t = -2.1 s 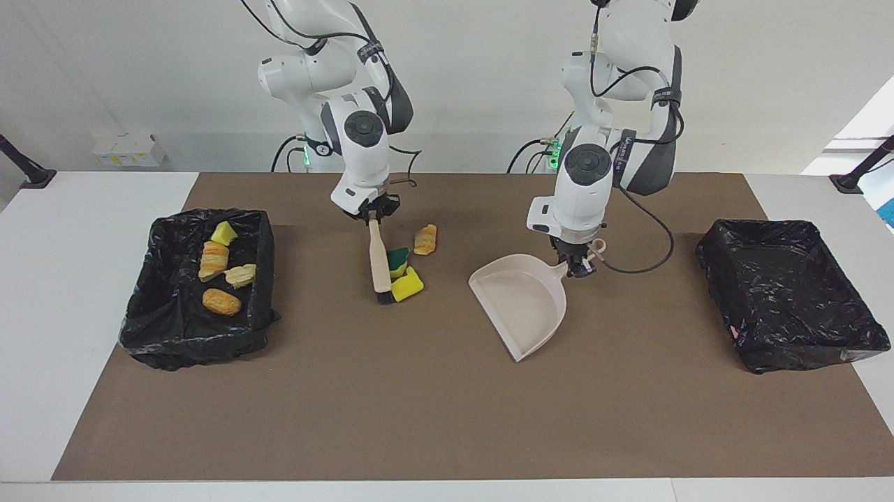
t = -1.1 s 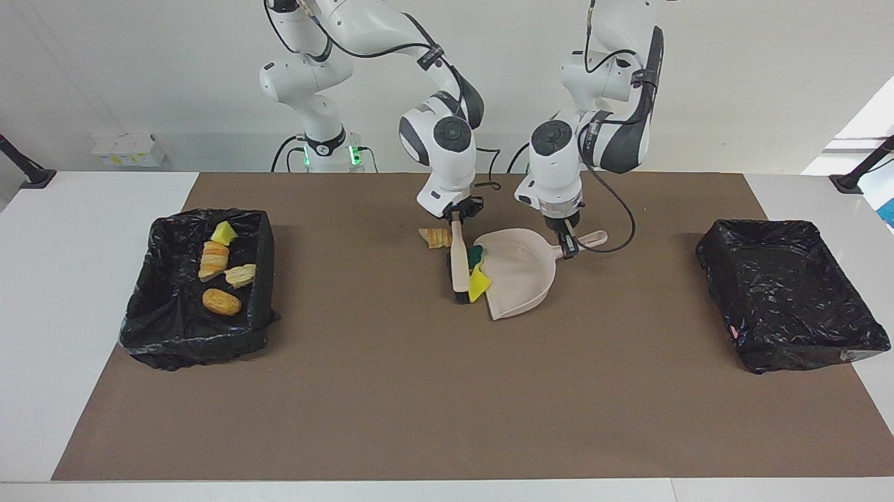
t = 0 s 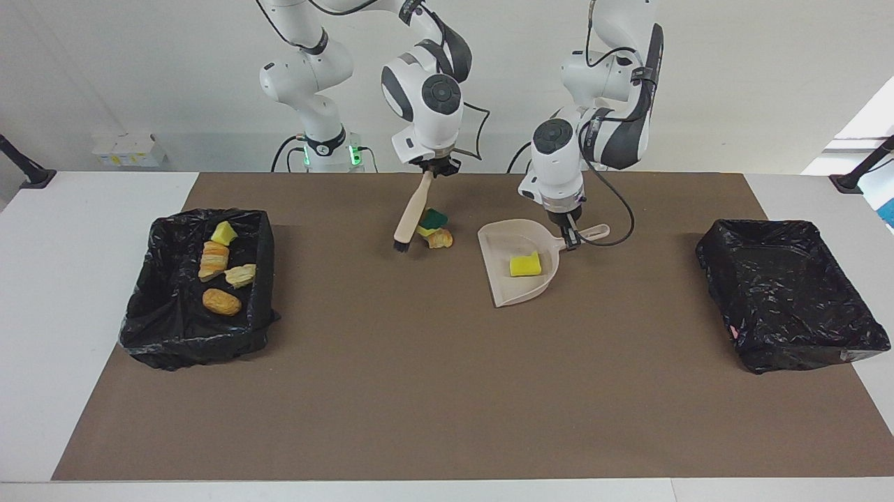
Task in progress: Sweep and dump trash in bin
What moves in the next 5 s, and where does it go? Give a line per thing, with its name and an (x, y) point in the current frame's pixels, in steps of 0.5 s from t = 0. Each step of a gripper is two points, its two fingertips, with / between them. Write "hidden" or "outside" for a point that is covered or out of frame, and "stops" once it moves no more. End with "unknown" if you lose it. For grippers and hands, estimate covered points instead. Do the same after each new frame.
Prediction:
beige hand brush: (413, 211) (418, 226) (445, 237) (489, 221) (478, 223) (478, 217) (494, 212) (490, 217) (500, 199) (506, 184) (503, 179)
beige dustpan: (522, 259) (522, 258) (523, 258) (527, 261) (531, 263) (534, 265) (534, 265) (534, 265) (534, 266) (535, 267) (547, 267)
yellow sponge block: (525, 265) (525, 262) (525, 263) (526, 267) (530, 269) (534, 271) (534, 271) (534, 271) (535, 275) (538, 278) (552, 279)
green and yellow sponge: (432, 222) (434, 231) (463, 240) (514, 233) (505, 236) (496, 234) (509, 229) (507, 239) (519, 240) (529, 242) (541, 242)
croissant piece: (439, 238) (448, 240) (473, 245) (519, 245) (521, 246) (524, 247) (524, 247) (526, 248) (534, 255) (542, 260) (554, 260)
robot's left gripper: (566, 240)/(570, 249) (566, 239)/(570, 248) (566, 239)/(570, 248) (570, 245)/(574, 255) (577, 248)/(581, 258) (577, 248)/(581, 258) (577, 248)/(581, 258) (577, 248)/(581, 258) (577, 248)/(582, 258) (578, 248)/(582, 258) (585, 249)/(590, 259)
robot's right gripper: (426, 171)/(434, 174) (437, 200)/(445, 203) (467, 200)/(476, 200) (483, 187)/(492, 186) (458, 191)/(468, 192) (473, 184)/(482, 183) (486, 181)/(495, 181) (489, 195)/(498, 195) (500, 172)/(510, 172) (503, 154)/(512, 154) (501, 149)/(510, 149)

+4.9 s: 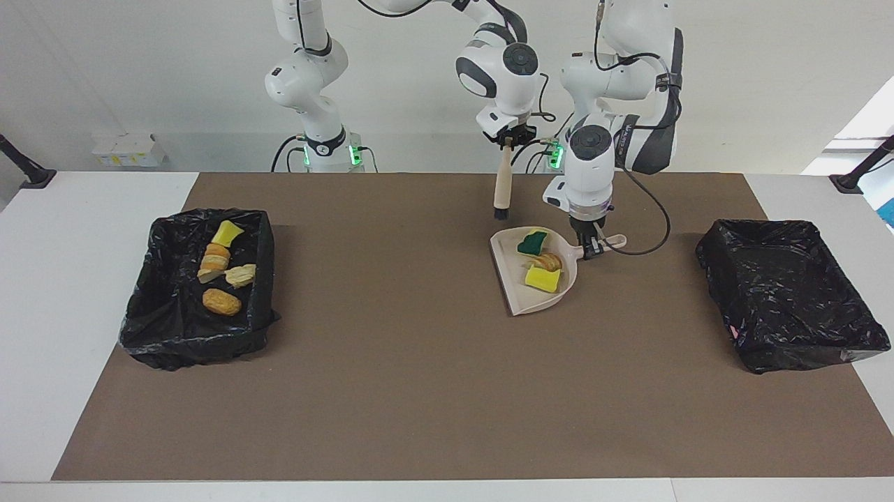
beige dustpan: (538, 268) (577, 266) (675, 246) (755, 221) (816, 231) (850, 248) (875, 237) (879, 228) (845, 229) (753, 254) (643, 290)
yellow sponge block: (542, 279) (584, 279) (685, 258) (767, 232) (831, 241) (860, 263) (848, 269) (824, 277) hidden (820, 276) (820, 276)
green and yellow sponge: (532, 243) (568, 240) (664, 218) (741, 193) (798, 202) (819, 225) (827, 225) (808, 247) hidden (806, 250) (806, 250)
croissant piece: (545, 261) (584, 259) (679, 240) (757, 215) (820, 223) (854, 241) (811, 259) (775, 245) hidden (778, 247) (778, 247)
robot's left gripper: (583, 249)/(587, 259) (623, 244)/(629, 253) (730, 221)/(738, 232) (824, 188)/(835, 197) (878, 196)/(891, 205) outside outside outside outside (817, 214)/(827, 226) (672, 245)/(684, 254)
robot's right gripper: (503, 148)/(512, 149) (495, 149)/(504, 149) (491, 154)/(499, 154) (490, 162)/(501, 161) (480, 162)/(512, 163) (448, 204)/(486, 203) (372, 241)/(414, 235) (323, 236)/(370, 231) (255, 239)/(305, 240) (193, 227)/(244, 230) (183, 188)/(234, 192)

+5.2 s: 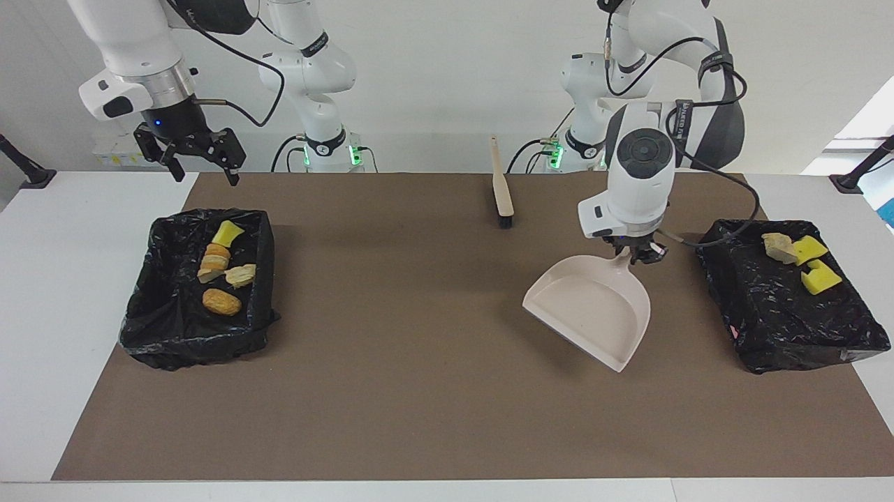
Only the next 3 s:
beige dustpan: (592, 305) (551, 310) (525, 315) stops
robot's left gripper: (616, 255)/(629, 262) (533, 260)/(546, 261) (511, 269)/(525, 269) (510, 272)/(523, 273) (500, 273)/(524, 273) (550, 252)/(592, 250) (653, 196)/(701, 196)

